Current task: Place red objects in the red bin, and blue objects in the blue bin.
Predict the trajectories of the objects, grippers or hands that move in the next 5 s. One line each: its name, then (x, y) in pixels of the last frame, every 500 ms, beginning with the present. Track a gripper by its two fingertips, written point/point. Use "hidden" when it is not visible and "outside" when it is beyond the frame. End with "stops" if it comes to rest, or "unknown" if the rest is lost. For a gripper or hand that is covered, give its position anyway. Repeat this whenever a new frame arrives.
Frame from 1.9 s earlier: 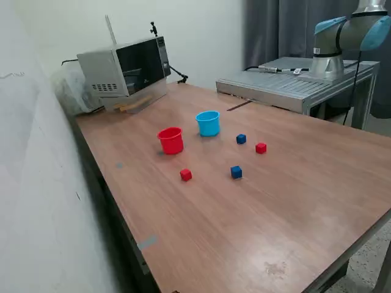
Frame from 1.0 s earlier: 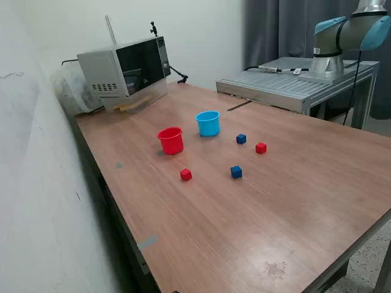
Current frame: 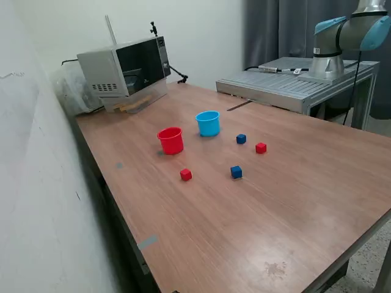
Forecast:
gripper: outside outside outside outside outside (262, 14)/(288, 12) (240, 58)/(262, 61) (229, 104)/(248, 110) (230, 116)/(248, 123) (234, 120)/(253, 125) (236, 125)/(255, 130)

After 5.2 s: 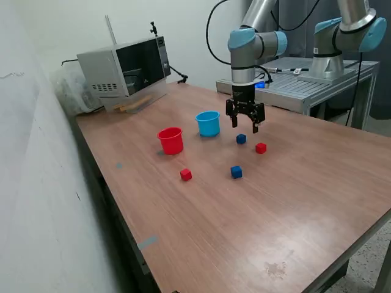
blue cube: (241, 139) (241, 139) (241, 139) (244, 140) (239, 136) (227, 116) (210, 106) (206, 104) (206, 111) hidden hidden
gripper: (236, 127)/(255, 132) (237, 130)/(256, 136) (243, 136)/(252, 139) (248, 140)/(248, 140) (243, 136)/(243, 136) (232, 117)/(232, 117) (214, 108)/(214, 108) (210, 106)/(210, 106) (209, 105)/(209, 105) (202, 99)/(214, 104) (216, 91)/(232, 95)

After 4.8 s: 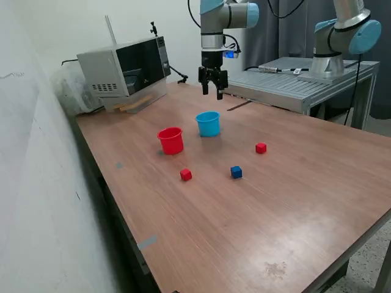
blue cube: (236, 172) (236, 172) (236, 172) (236, 172) (236, 172) (236, 172) (236, 172) (236, 172) (234, 160) (222, 116) (203, 99)
gripper: (206, 95)/(219, 100) (235, 82)/(255, 85) (251, 72)/(274, 74) (243, 108)/(262, 116) (242, 150)/(259, 163) (238, 162)/(254, 176) (229, 162)/(244, 175) (236, 172)/(236, 172) (236, 165)/(236, 165) (218, 110)/(218, 110) (195, 92)/(195, 92)

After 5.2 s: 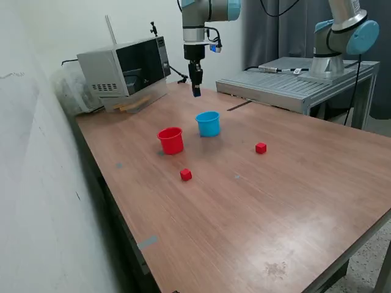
blue cube: (196, 92) (205, 98) (210, 101) hidden hidden hidden hidden hidden hidden hidden hidden
gripper: (196, 93)/(196, 93) (207, 99)/(207, 99) (210, 102)/(210, 102) (207, 98)/(210, 101) (209, 96)/(217, 102) (254, 99)/(275, 102) (274, 106)/(300, 107) (260, 124)/(285, 127) (249, 132)/(271, 137) (251, 136)/(273, 140) (255, 138)/(276, 143)

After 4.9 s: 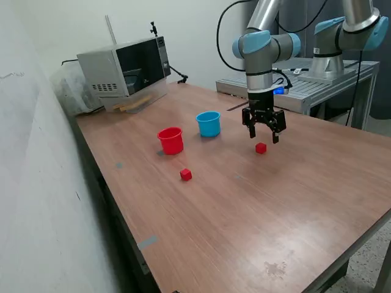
red cube: (261, 148) (261, 148) (262, 149) (260, 146) (255, 129) (240, 100) (210, 88) (189, 95) (177, 103) (166, 111) (167, 121)
gripper: (254, 137)/(276, 142) (255, 142)/(276, 147) (265, 151)/(265, 151) (263, 151)/(263, 151) (256, 133)/(256, 133) (245, 101)/(245, 101) (208, 90)/(208, 90) (187, 103)/(187, 103) (175, 112)/(175, 112) (167, 114)/(167, 114) (165, 115)/(165, 115)

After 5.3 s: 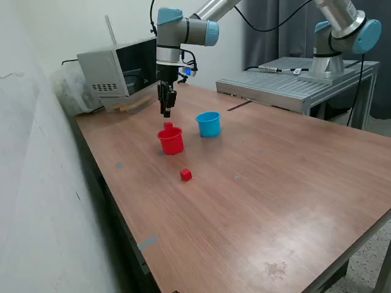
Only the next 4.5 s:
gripper: (165, 116)/(165, 116) (161, 108)/(168, 115) (166, 95)/(176, 101) (179, 60)/(197, 63) (194, 42)/(215, 43) (204, 58)/(229, 59) (198, 105)/(220, 111) (185, 136)/(204, 144) (178, 151)/(195, 161) (178, 161)/(194, 171)

